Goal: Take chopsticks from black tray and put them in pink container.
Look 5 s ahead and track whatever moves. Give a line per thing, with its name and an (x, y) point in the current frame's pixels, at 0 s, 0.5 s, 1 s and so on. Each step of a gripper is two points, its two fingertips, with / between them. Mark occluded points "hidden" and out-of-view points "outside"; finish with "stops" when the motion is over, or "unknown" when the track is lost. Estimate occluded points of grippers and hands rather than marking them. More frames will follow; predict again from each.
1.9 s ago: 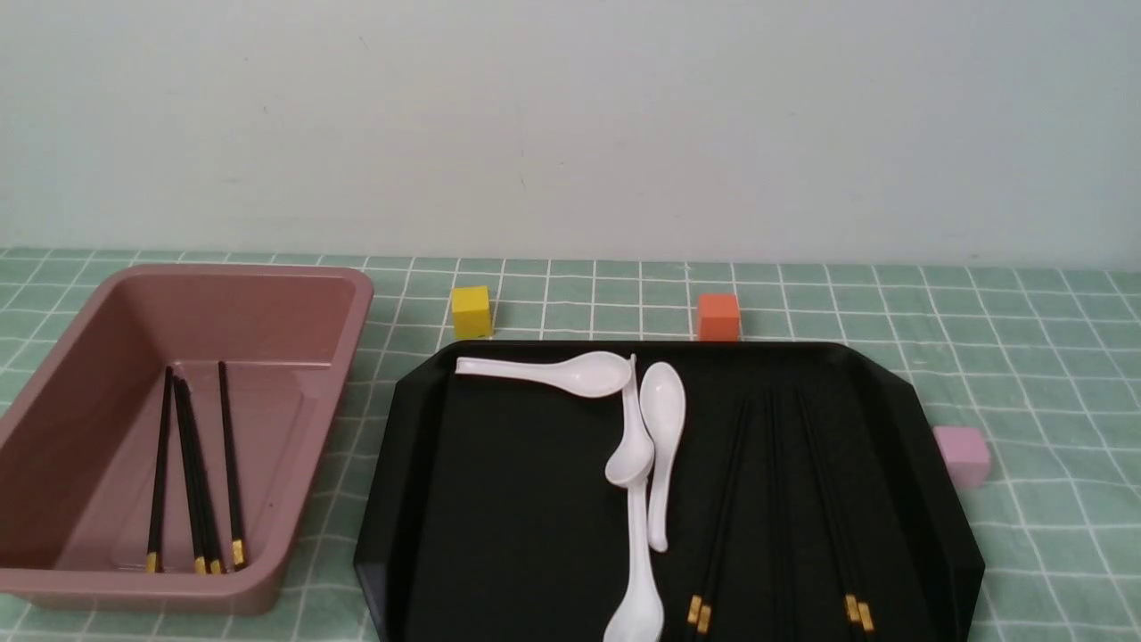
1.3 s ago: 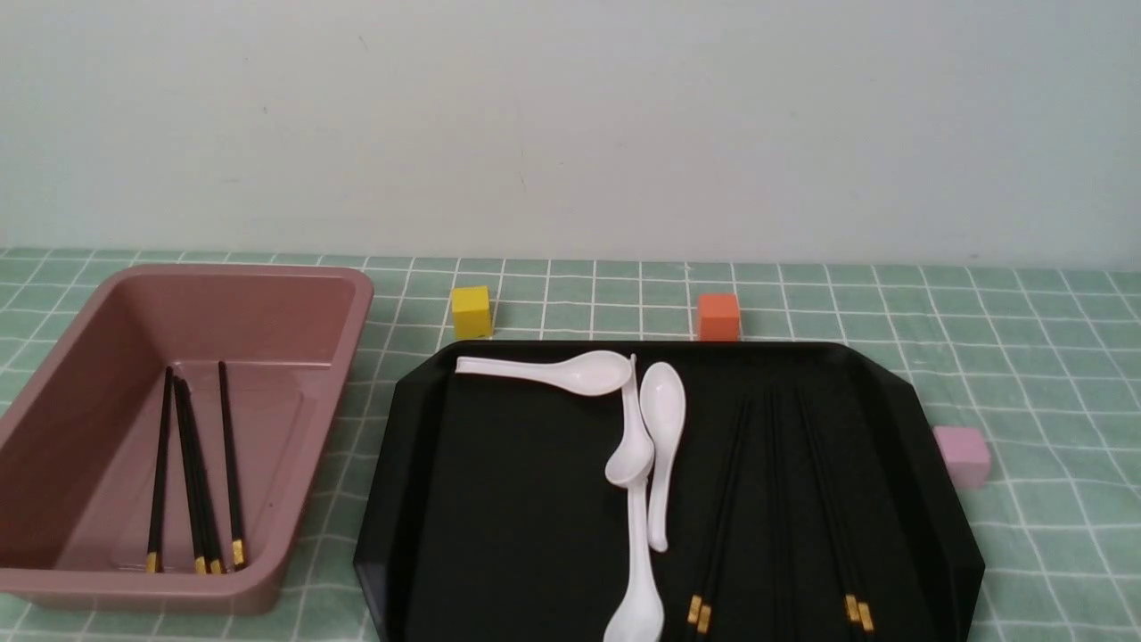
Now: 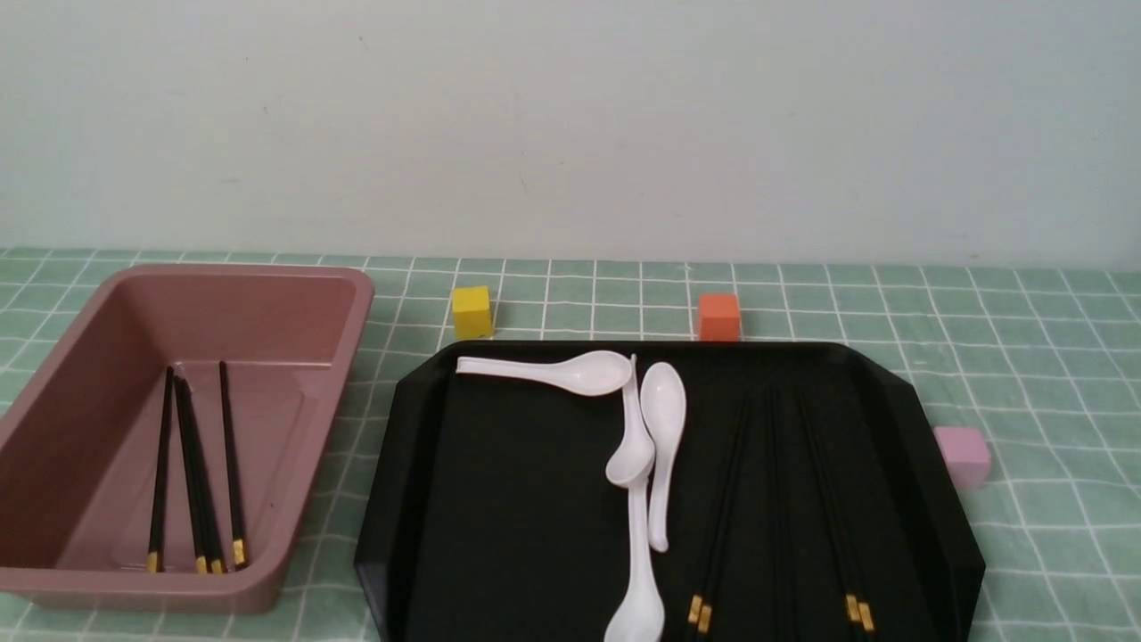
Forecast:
pair of black gold-tipped chopsticks: (720, 517) (720, 517) (720, 517) (720, 517) (720, 517) (720, 517) (718, 516) (729, 467) (677, 324) (409, 226) (335, 344)
robot's left gripper: outside (229, 625)/(229, 625) (552, 616)/(553, 616) (583, 575)/(591, 575) (631, 526)/(671, 528) (714, 561)/(762, 573) (698, 579)/(740, 595) (713, 576)/(731, 583) (716, 353)/(737, 354) (260, 367)/(282, 365) (229, 480)/(248, 477)

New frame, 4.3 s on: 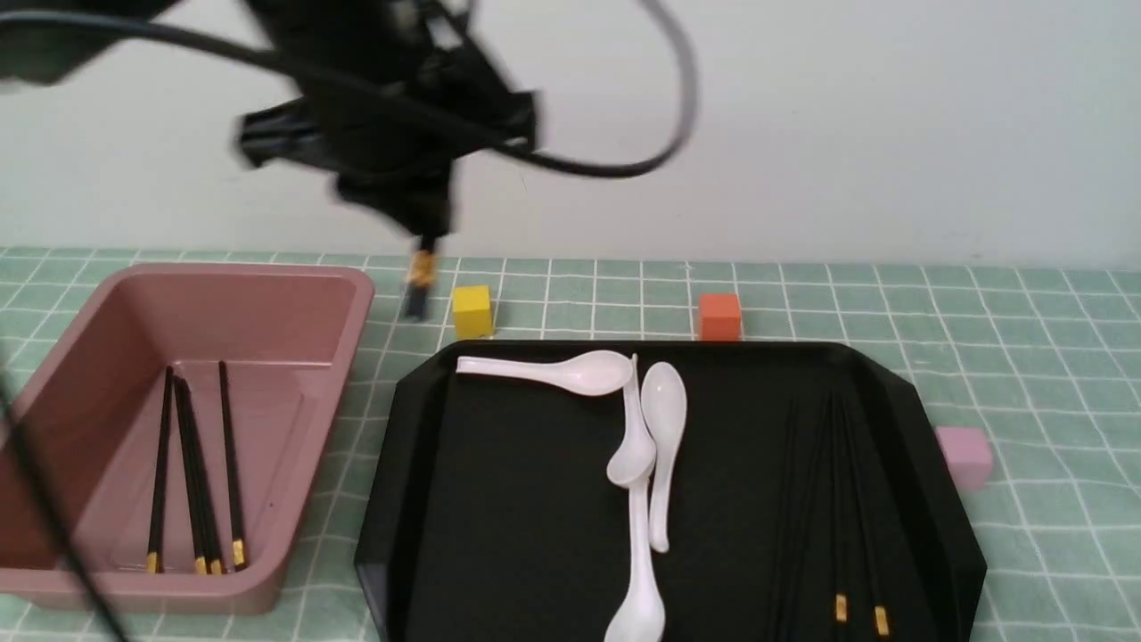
pair of black gold-tipped chopsticks: (439, 178) (364, 296) (290, 415) (260, 462) stops
robot's left gripper: (426, 229)/(448, 227) (220, 460)/(240, 456) (218, 497)/(256, 489) (144, 439)/(157, 437) (64, 562)/(64, 562) (55, 640)/(55, 640) outside outside stops

